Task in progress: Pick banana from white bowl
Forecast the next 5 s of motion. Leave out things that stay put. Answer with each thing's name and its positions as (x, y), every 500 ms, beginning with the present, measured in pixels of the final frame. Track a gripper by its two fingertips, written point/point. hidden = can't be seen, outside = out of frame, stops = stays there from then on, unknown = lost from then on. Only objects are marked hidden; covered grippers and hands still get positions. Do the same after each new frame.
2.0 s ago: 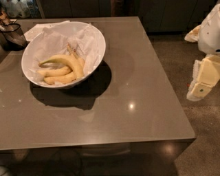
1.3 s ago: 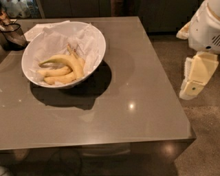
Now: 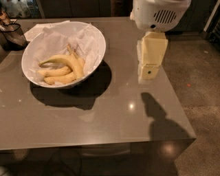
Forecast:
robot gripper: (145, 82)/(133, 17) (119, 65)/(113, 10) (103, 59)/(100, 10) (92, 58)/(90, 15) (80, 58)/(81, 19) (76, 60)/(78, 23) (74, 62)/(79, 29) (72, 64)/(79, 33) (68, 65)/(75, 37) (67, 67)/(74, 40) (68, 69)/(75, 43)

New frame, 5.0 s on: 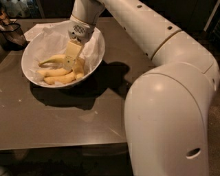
yellow banana: (66, 62) (66, 62) (66, 62) (66, 63) (66, 64) (66, 63) (65, 61) (64, 58) (63, 55) (63, 66) (65, 80)
robot gripper: (68, 69)/(75, 43) (67, 70)/(74, 46) (69, 69)/(73, 51) (70, 67)/(72, 56) (70, 67)/(72, 58) (69, 66)/(71, 57) (66, 63)/(68, 55) (64, 58)/(66, 52) (61, 55)/(63, 49) (55, 50)/(57, 47) (53, 48)/(55, 46)

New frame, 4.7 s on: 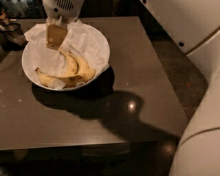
robot gripper: (53, 48)/(55, 46) (53, 48)/(55, 46) (53, 48)/(55, 46) (53, 52)/(57, 40) (54, 64)/(60, 26) (53, 63)/(60, 27) (53, 62)/(59, 29) (53, 55)/(57, 41) (53, 51)/(55, 47) (54, 55)/(56, 51) (55, 58)/(57, 54)

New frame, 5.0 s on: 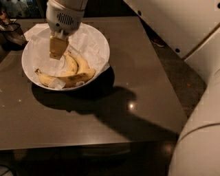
robot gripper: (55, 58)/(57, 54) (57, 64)/(61, 51) (60, 70)/(64, 48) (61, 73)/(66, 49) (62, 69)/(65, 56) (62, 70)/(66, 58) (65, 74)/(67, 61) (67, 80)/(69, 66) (68, 83)/(70, 69) (68, 86)/(70, 72) (68, 87)/(70, 75)

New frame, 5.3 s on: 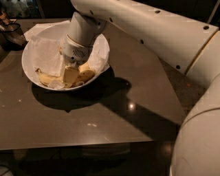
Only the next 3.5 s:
yellow banana: (65, 80) (65, 80) (64, 78) (63, 75) (60, 71) (54, 67) (46, 64) (42, 63)
robot gripper: (67, 87)/(69, 77) (67, 87)/(69, 77) (65, 85)/(68, 75) (63, 82)/(65, 72) (58, 80)/(61, 70) (50, 76)/(53, 65) (41, 73)/(45, 62) (36, 72)/(40, 61)

